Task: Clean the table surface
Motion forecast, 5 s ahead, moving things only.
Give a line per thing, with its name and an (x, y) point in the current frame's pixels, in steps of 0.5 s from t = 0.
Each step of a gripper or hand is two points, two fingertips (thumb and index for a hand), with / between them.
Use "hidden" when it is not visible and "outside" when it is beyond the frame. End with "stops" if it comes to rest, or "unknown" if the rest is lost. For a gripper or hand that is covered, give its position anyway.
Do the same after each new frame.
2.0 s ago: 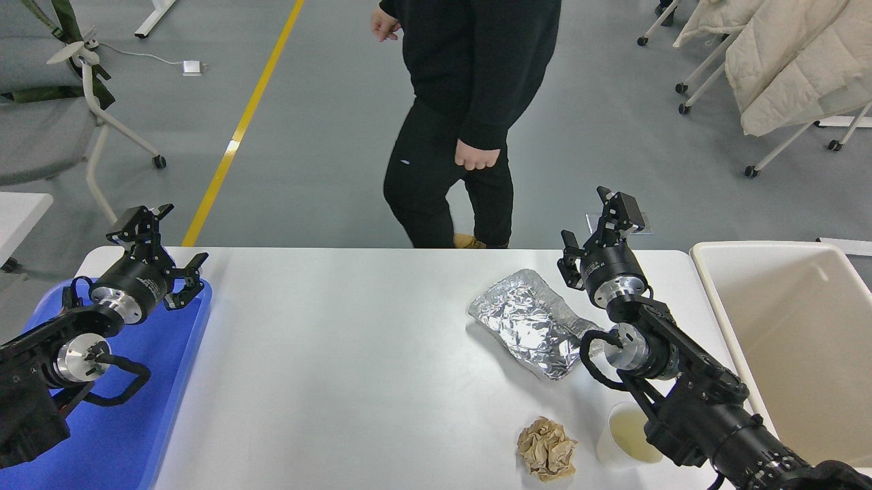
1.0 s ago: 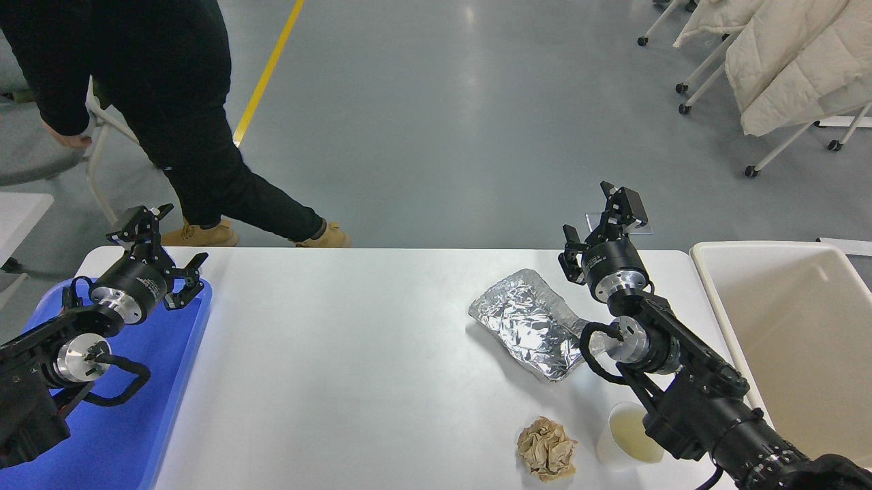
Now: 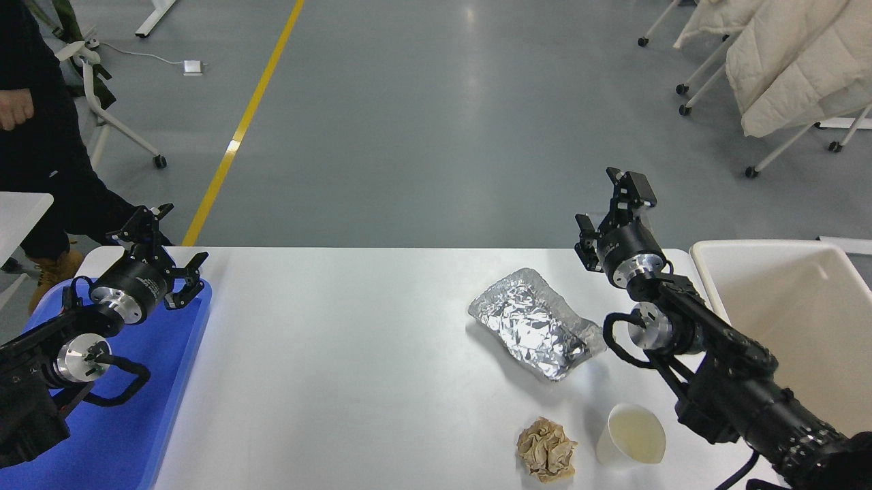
white paper cup: (631, 437) (631, 437) (631, 437) (631, 437) (631, 437) (631, 437) (631, 437) (631, 437) (626, 436) (619, 430) (639, 408)
human hand: (3, 122)/(11, 129) (16, 72)/(27, 78) outside (2, 80)/(7, 88) (3, 84)/(16, 91) (4, 89)/(20, 96) (6, 92)/(23, 99) stops
robot's right gripper: (611, 166)/(584, 210) (623, 178)/(626, 226) (676, 246)/(699, 294) (724, 327)/(763, 375) (694, 381)/(742, 421) (677, 421)/(729, 454) (647, 424)/(696, 454) (624, 427)/(671, 457) (607, 427)/(643, 450) (614, 443)/(614, 443) (641, 422)/(641, 422)

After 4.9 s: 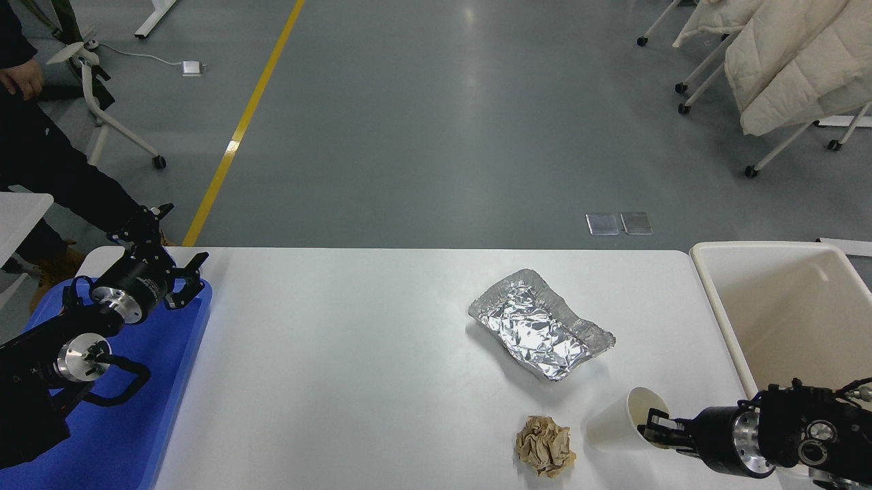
white paper cup: (627, 421) (689, 359) (775, 315) (838, 276) (857, 253) (853, 258) (837, 287) (820, 316) (782, 355) (755, 380) hidden
robot's right gripper: (632, 432)/(632, 432) (689, 373)/(689, 373) (788, 318)/(788, 318) (860, 288)/(860, 288) outside outside (844, 295)/(844, 295) (824, 328)/(824, 328) (793, 318)/(829, 364) (809, 314)/(845, 362) (869, 286)/outside

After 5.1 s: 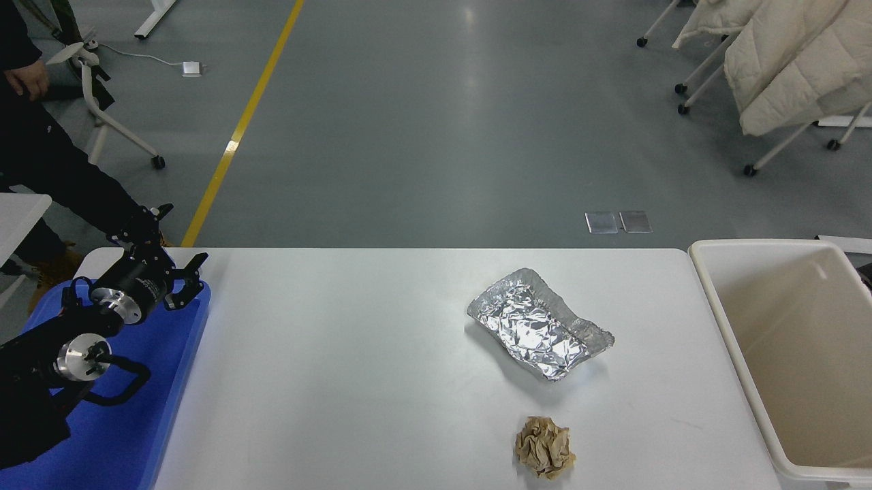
human hand: (19, 94)/(33, 101) (19, 93)/(33, 99) (19, 91)/(33, 98) (16, 90)/(30, 97) (4, 97)/(14, 103) outside outside outside outside outside outside
robot's right gripper: (871, 277)/outside (811, 219)/(820, 273) (712, 208)/(697, 259) (641, 197)/(608, 241) (616, 187)/(580, 227) (604, 202)/(576, 242) (606, 203)/(580, 244) (646, 198)/(607, 237) (650, 187)/(634, 231) (624, 288)/(648, 321) (620, 334)/(660, 370)

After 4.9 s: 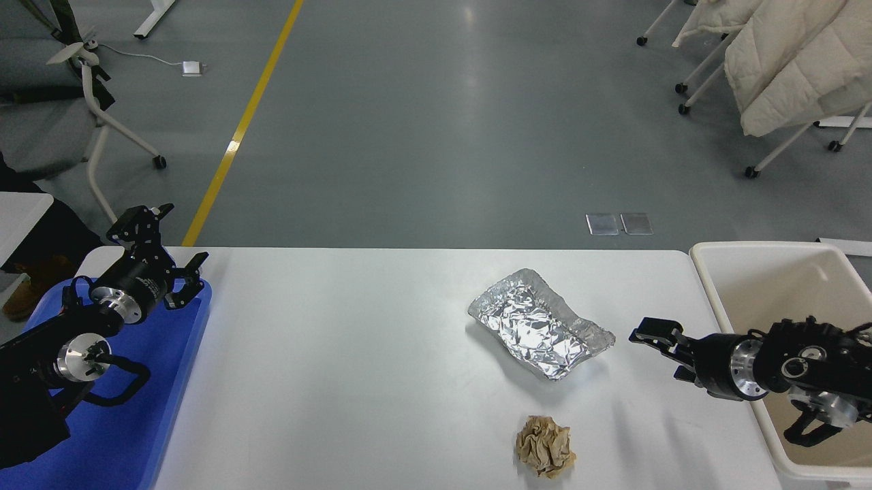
aluminum foil tray: (538, 324) (538, 324) (538, 324) (538, 324) (538, 325) (550, 324) (587, 305) (672, 260) (735, 237) (774, 223) (803, 231)
robot's right gripper: (628, 334)/(668, 369) (590, 343)/(630, 379) (563, 345)/(602, 380) (558, 340)/(594, 369) (571, 358)/(571, 358) (582, 356)/(582, 356) (633, 314)/(633, 314) (725, 269)/(725, 269) (783, 250)/(783, 250) (849, 237)/(849, 237) (869, 253)/(869, 253)

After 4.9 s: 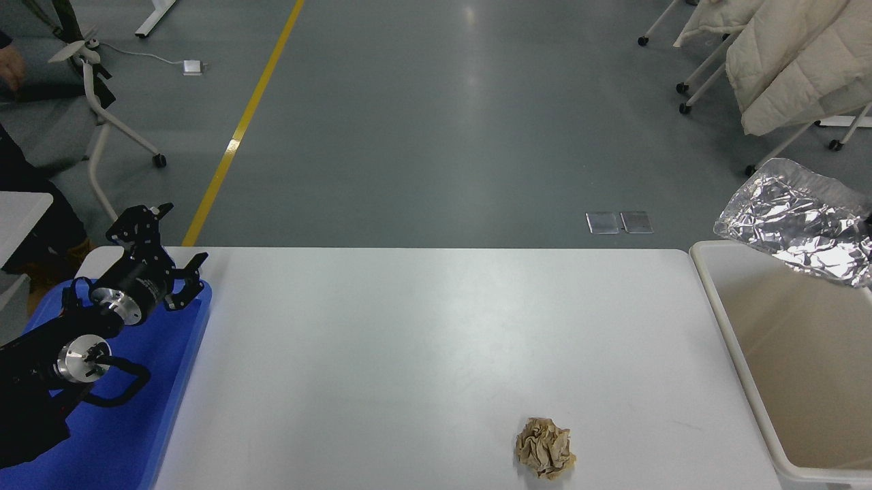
aluminum foil tray: (804, 225) (801, 258) (800, 293) (775, 312) (753, 328) hidden hidden hidden hidden hidden hidden
human hand: (4, 82)/(15, 91) (1, 66)/(7, 75) (115, 72)/(129, 82) (119, 74)/(134, 84) (115, 78)/(129, 87) (97, 92)/(110, 100) (88, 102)/(104, 111) (79, 99)/(95, 108) (85, 94)/(100, 103) (90, 92)/(105, 100) (90, 87)/(105, 96)
robot's right gripper: outside (865, 289)/(865, 289) (853, 327)/(853, 327) (827, 328)/(846, 363) (830, 313)/(852, 366) (852, 287)/(871, 341) outside/(871, 262) (787, 167)/(765, 221) (665, 177)/(634, 222) (599, 186)/(576, 228) (589, 185)/(569, 225)

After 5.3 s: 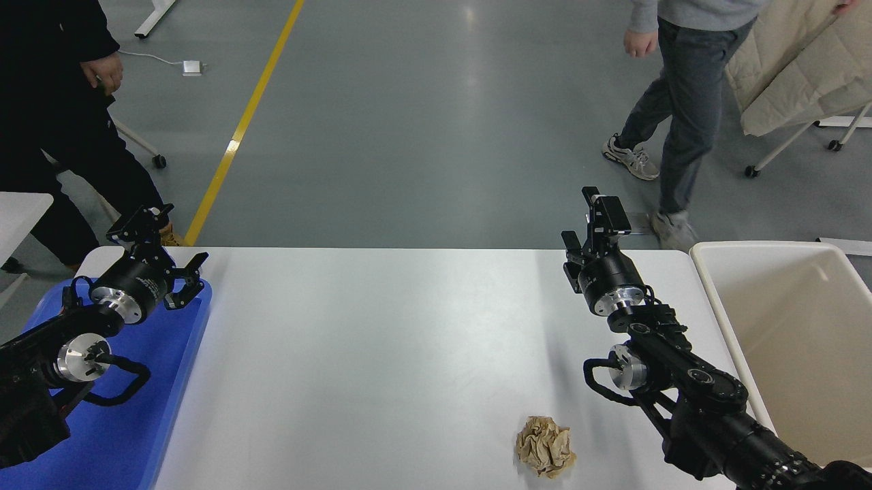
human hand: (93, 86)/(108, 94) (78, 76)/(93, 87) (38, 28)/(53, 34) (15, 15)/(29, 25) (16, 18)/(30, 27) (16, 17)/(30, 26) (16, 16)/(30, 24) (15, 15)/(29, 23) (14, 16)/(29, 24) stops
robot's right gripper: (588, 184)/(568, 225) (604, 185)/(587, 226) (627, 232)/(634, 272) (654, 292)/(673, 340) (631, 388)/(661, 437) (576, 433)/(610, 481) (549, 427)/(583, 471) (534, 430)/(570, 471) (529, 429)/(555, 458) (533, 438)/(533, 438) (540, 442)/(540, 442)

